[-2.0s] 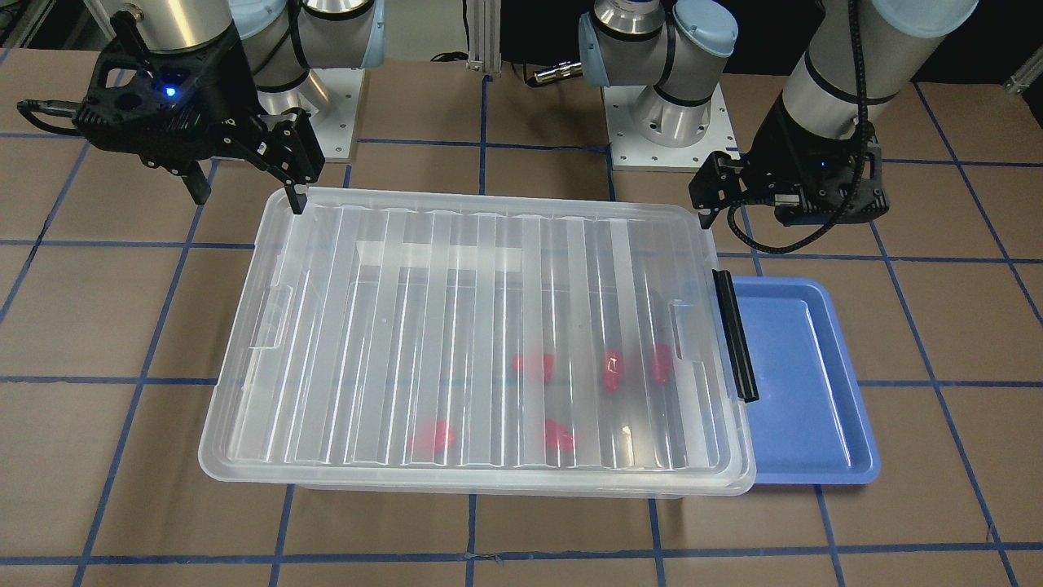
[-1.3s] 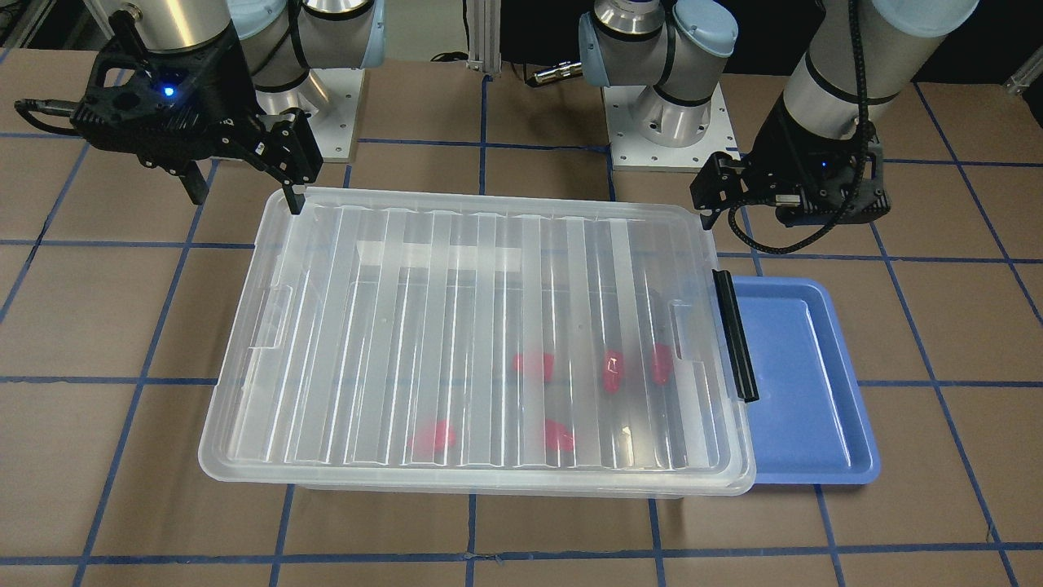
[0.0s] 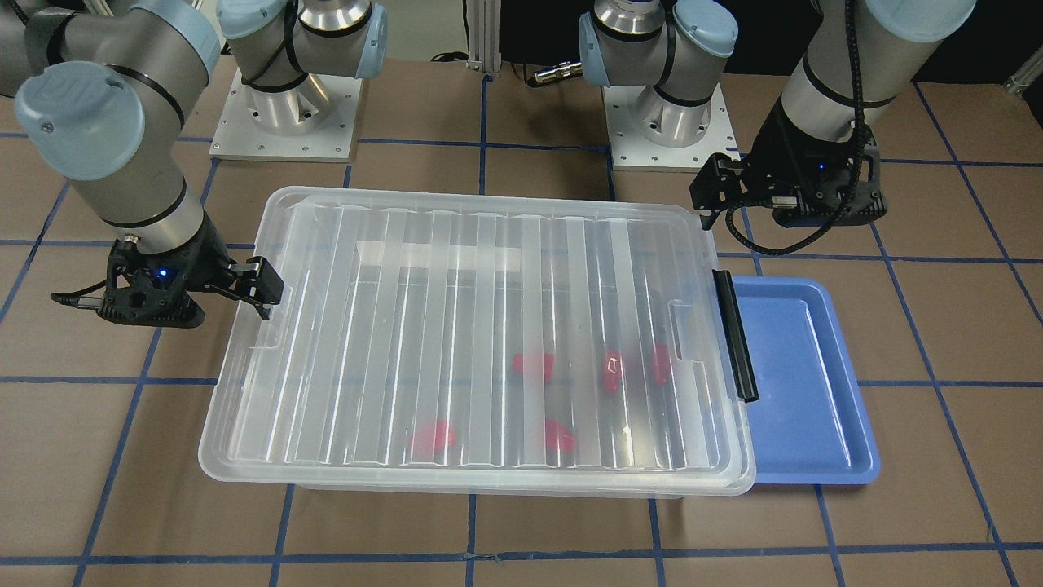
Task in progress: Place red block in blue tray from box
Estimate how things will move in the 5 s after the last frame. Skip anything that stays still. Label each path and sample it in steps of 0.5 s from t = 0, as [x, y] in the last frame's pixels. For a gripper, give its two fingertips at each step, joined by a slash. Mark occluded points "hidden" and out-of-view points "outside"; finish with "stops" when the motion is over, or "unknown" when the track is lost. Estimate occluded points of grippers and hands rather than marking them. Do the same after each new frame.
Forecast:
clear plastic box lid: [479, 338] [459, 338] [430, 337] [399, 336] [369, 334] [340, 334] [310, 333] [289, 332] [274, 330] stops
robot's left gripper: [780, 221]/[706, 223] [780, 221]/[707, 223] [781, 221]/[707, 223] [780, 221]/[706, 223] [783, 232]/[710, 234] [785, 258]/[710, 255] [777, 269]/[702, 257] [731, 286]/[660, 267] [687, 305]/[633, 286] [674, 321]/[623, 303] [654, 340]/[605, 321]
robot's right gripper: [266, 312]/[194, 309] [253, 317]/[181, 317] [219, 319]/[145, 321] [180, 319]/[104, 324] [144, 317]/[67, 324] [121, 318]/[41, 325] [89, 314]/[8, 319] [68, 309]/outside [62, 307]/outside [47, 303]/outside [12, 286]/outside

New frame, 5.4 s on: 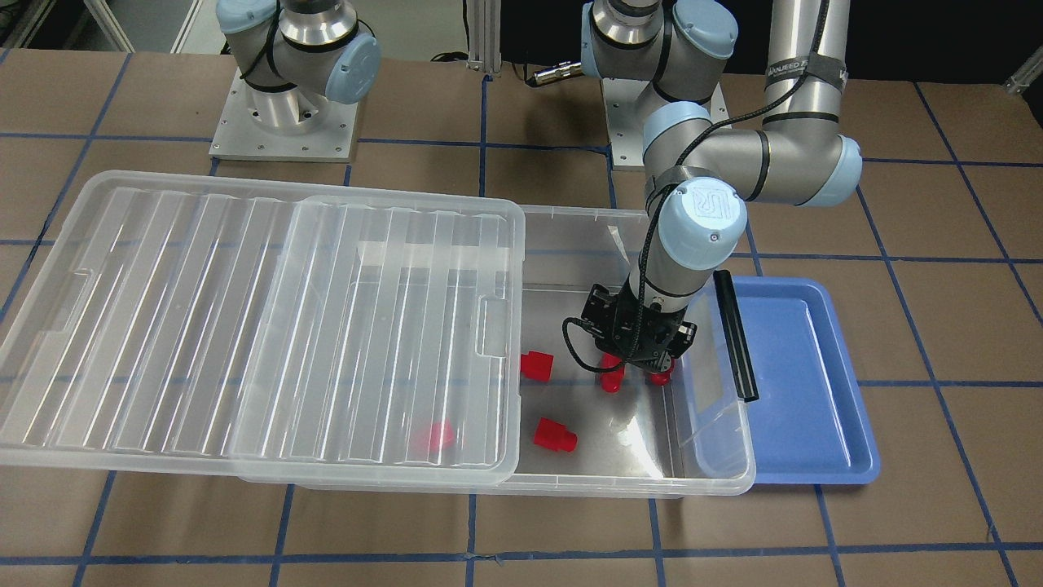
red block: [613, 370] [613, 370] [613, 370] [613, 370] [621, 367] [642, 357] [720, 340] [820, 322] [840, 342] [834, 358] [813, 374]
robot's left gripper: [646, 352]/[599, 332] [642, 364]/[596, 343] [638, 367]/[595, 346] [632, 367]/[596, 349] [625, 364]/[610, 357] [648, 351]/[632, 344] [689, 311]/[669, 306] [812, 306]/[791, 305] [858, 321]/[840, 321] [821, 353]/[805, 352] [801, 370]/[786, 369]
robot's right gripper: outside [125, 186]/[29, 178] [252, 196]/[162, 186] [264, 210]/[175, 200] [264, 217]/[175, 208] [263, 217]/[175, 208] [264, 218]/[176, 208] [264, 218]/[176, 209] [265, 219]/[176, 209] [185, 231]/[96, 220] [13, 224]/outside

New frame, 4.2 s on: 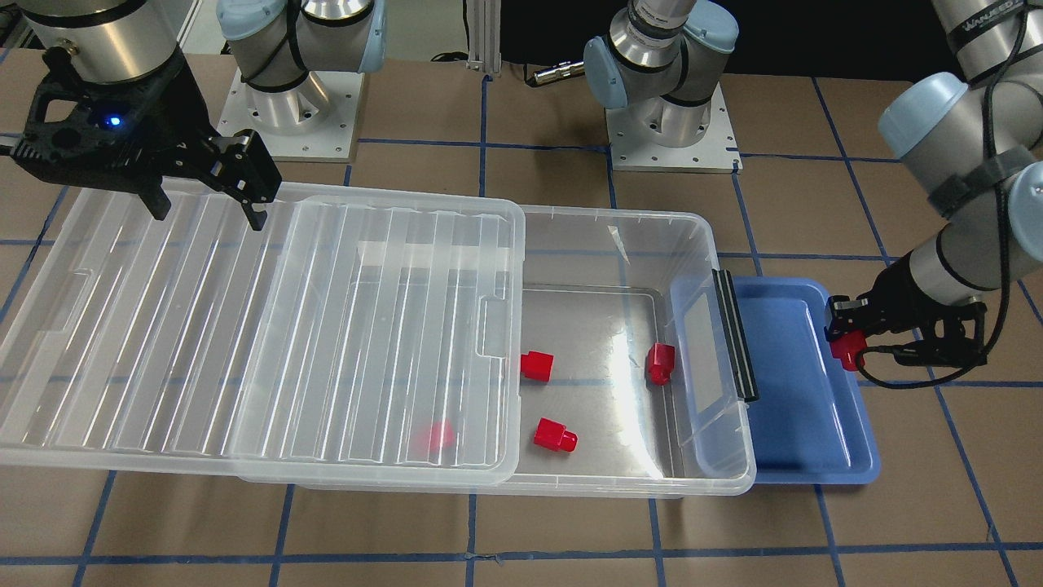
clear plastic box lid: [266, 329] [266, 329] [266, 329] [267, 330] [273, 330] [278, 331] [295, 332] [332, 335] [376, 336] [420, 337] [448, 338]
red block: [847, 349] [826, 364] [805, 379] [789, 391] stops
robot's left gripper: [847, 334]/[830, 334] [811, 362]/[795, 361] [799, 375]/[784, 374] [799, 376]/[778, 374] [841, 372]/[786, 367] [901, 326]/[832, 322] [842, 280]/[765, 280] [779, 258]/[702, 254] [770, 246]/[693, 242] [766, 241]/[690, 236] [764, 228]/[689, 223]
robot's right gripper: [257, 222]/[169, 213] [113, 232]/[22, 221] outside outside [32, 276]/outside [47, 283]/outside [69, 291]/[1, 292] [96, 297]/[28, 297] [134, 305]/[66, 303] [184, 311]/[116, 307] [207, 313]/[140, 307]

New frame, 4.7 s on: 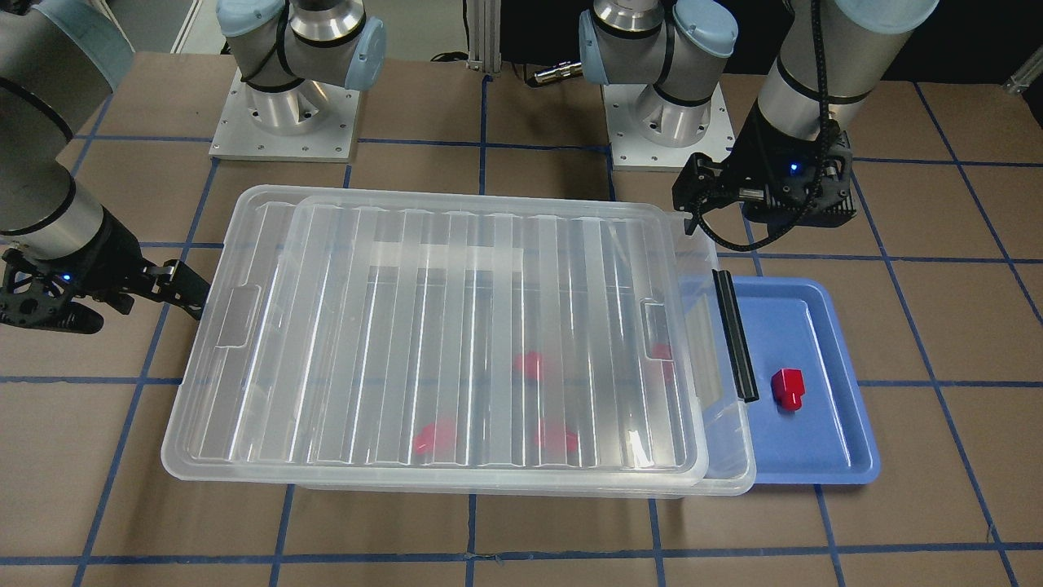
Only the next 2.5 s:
clear plastic box lid: [442, 338] [454, 338] [466, 339] [476, 339] stops
robot's right gripper: [199, 312]/[132, 307] [221, 315]/[154, 308] [225, 318]/[157, 311] [183, 297]/[106, 288] [187, 219]/[104, 209] [275, 205]/[192, 192]

